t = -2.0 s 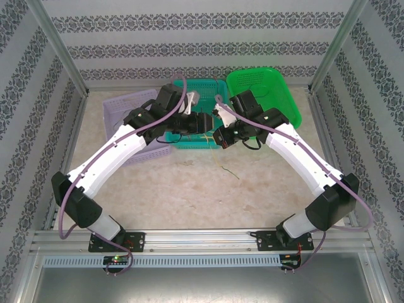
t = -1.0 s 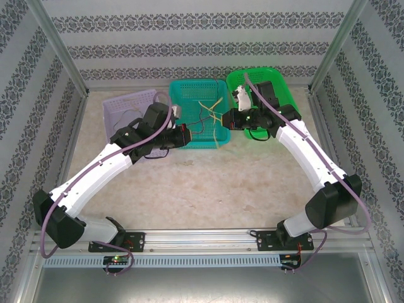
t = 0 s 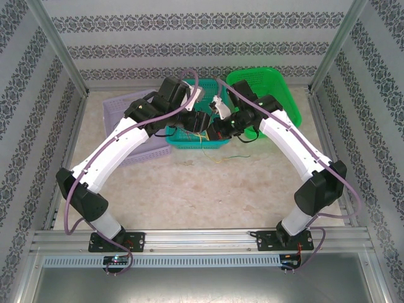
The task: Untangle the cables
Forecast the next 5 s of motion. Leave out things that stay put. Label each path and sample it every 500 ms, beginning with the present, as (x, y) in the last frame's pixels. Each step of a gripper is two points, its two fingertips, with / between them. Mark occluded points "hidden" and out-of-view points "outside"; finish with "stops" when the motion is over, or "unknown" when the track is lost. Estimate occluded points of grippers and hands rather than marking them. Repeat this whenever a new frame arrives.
yellow-green cable: (210, 146) (209, 143) (208, 136) (213, 133) (222, 132) (228, 130) (231, 127) (229, 127) (220, 123) (208, 116) (197, 110)
robot's left gripper: (194, 117)/(206, 122) (196, 117)/(196, 117) (183, 122)/(183, 122) (180, 132)/(180, 132) (190, 141)/(190, 141) (197, 138)/(197, 138) (220, 134)/(220, 135) (209, 114)/(209, 114) (201, 105)/(201, 105) (179, 107)/(179, 107) (177, 107)/(177, 107)
robot's right gripper: (208, 138)/(208, 138) (207, 141)/(207, 141) (208, 136)/(208, 136) (212, 129)/(212, 129) (219, 124)/(219, 124) (223, 124)/(224, 124) (225, 120)/(226, 120) (217, 126)/(218, 129) (233, 119)/(238, 128) (249, 119)/(258, 121) (207, 142)/(220, 131)

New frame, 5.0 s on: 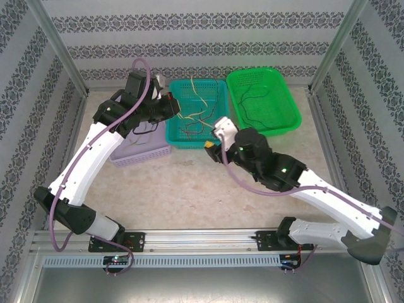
yellow-green cable: (197, 110) (198, 114) (198, 115) (208, 130) (221, 149) (228, 150) (229, 138) (228, 119) (234, 130) (237, 148) (221, 120)
robot's left gripper: (177, 107)/(177, 107) (179, 111)/(179, 111) (177, 110)/(177, 110) (195, 133)/(195, 133) (207, 150)/(207, 150) (214, 152)/(214, 152) (221, 158)/(221, 158) (208, 126)/(208, 126) (223, 140)/(223, 140) (220, 160)/(220, 160) (200, 131)/(200, 131)
robot's right gripper: (209, 142)/(222, 131) (201, 131)/(211, 121) (215, 132)/(216, 131) (228, 122)/(228, 121) (233, 114)/(233, 114) (237, 114)/(237, 114) (231, 104)/(237, 95) (260, 77)/(283, 72) (269, 61)/(295, 56) (272, 55)/(297, 47) (262, 95)/(278, 103)

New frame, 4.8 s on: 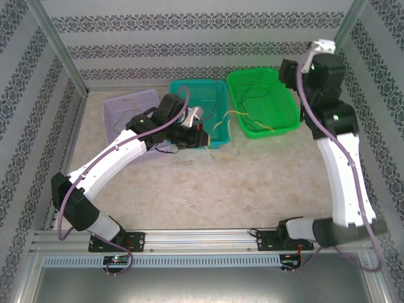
yellow-green cable: (230, 131) (209, 103) (203, 103) (197, 103) (195, 119) (192, 122) (190, 121) (195, 120) (187, 117) (148, 114) (141, 124)
robot's left gripper: (209, 143)/(209, 143) (198, 121)/(198, 121) (197, 119)/(197, 118) (194, 126)/(197, 122) (172, 126)/(181, 114) (168, 136)/(178, 121) (176, 134)/(180, 126) (177, 139)/(177, 139) (174, 141)/(174, 141) (130, 142)/(131, 142) (127, 142)/(127, 142)
robot's right gripper: (289, 62)/(311, 66) (215, 132)/(223, 146) (201, 123)/(201, 138) (203, 125)/(203, 126) (212, 134)/(212, 135) (214, 131)/(214, 131) (213, 128)/(214, 128) (225, 119)/(226, 120) (219, 112)/(219, 113) (162, 109)/(162, 109) (141, 116)/(151, 121)

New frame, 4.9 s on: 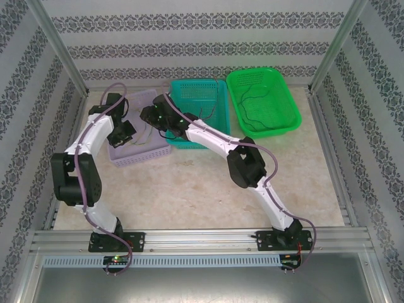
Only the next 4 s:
yellow-green cable: (141, 123) (141, 129) (140, 135) (139, 133) (139, 132) (139, 131) (140, 127) (141, 119) (141, 117)
purple plastic basket: (136, 128) (136, 128) (136, 128) (136, 128) (136, 128) (136, 126) (136, 123) (137, 114) (137, 112)
robot's left gripper: (127, 141)/(127, 141) (123, 142)/(123, 142) (121, 135)/(122, 135) (112, 135)/(126, 130) (92, 142)/(114, 126) (95, 178)/(119, 170) (101, 166)/(123, 160) (108, 149)/(129, 144) (106, 153)/(127, 148)
robot's right gripper: (144, 115)/(151, 119) (153, 107)/(166, 112) (179, 91)/(193, 96) (219, 109)/(234, 114) (264, 128)/(289, 134) (267, 156)/(291, 157) (261, 140)/(283, 140) (263, 137)/(285, 138) (261, 143)/(282, 143)

